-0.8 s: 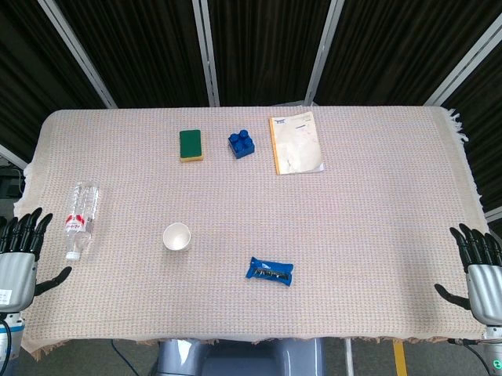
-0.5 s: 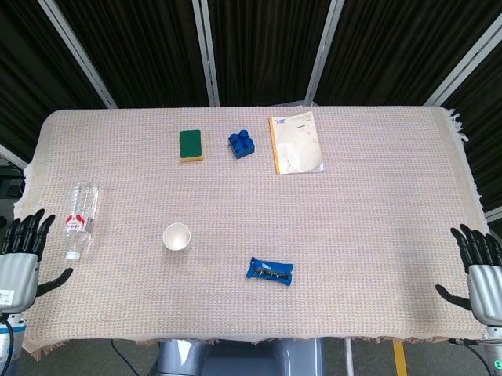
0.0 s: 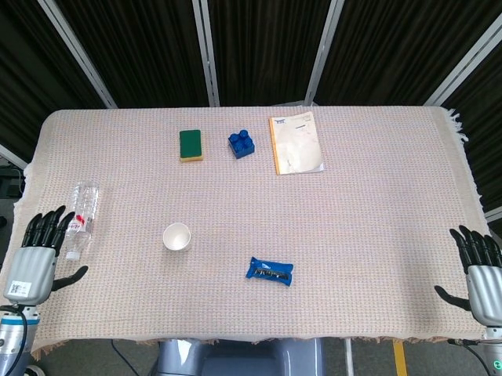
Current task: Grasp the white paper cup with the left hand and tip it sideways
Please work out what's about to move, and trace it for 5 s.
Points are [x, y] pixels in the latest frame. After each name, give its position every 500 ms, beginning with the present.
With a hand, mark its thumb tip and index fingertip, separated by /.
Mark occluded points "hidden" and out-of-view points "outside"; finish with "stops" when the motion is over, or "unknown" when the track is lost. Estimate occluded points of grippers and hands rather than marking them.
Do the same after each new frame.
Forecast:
white paper cup: [177, 237] [177, 237] [177, 237] [177, 239] [182, 241] [181, 241] [171, 236] [167, 233] [166, 237] [189, 229] [201, 234]
left robot hand: [87, 267]/[74, 212] [134, 259]/[140, 210] [166, 258]/[173, 218] [171, 257]/[180, 223] [182, 255]/[187, 228] [181, 252]/[182, 229] [168, 251]/[170, 221] [165, 248]/[169, 215] [169, 249]/[174, 222] [193, 240]/[193, 216] [206, 244]/[204, 222]

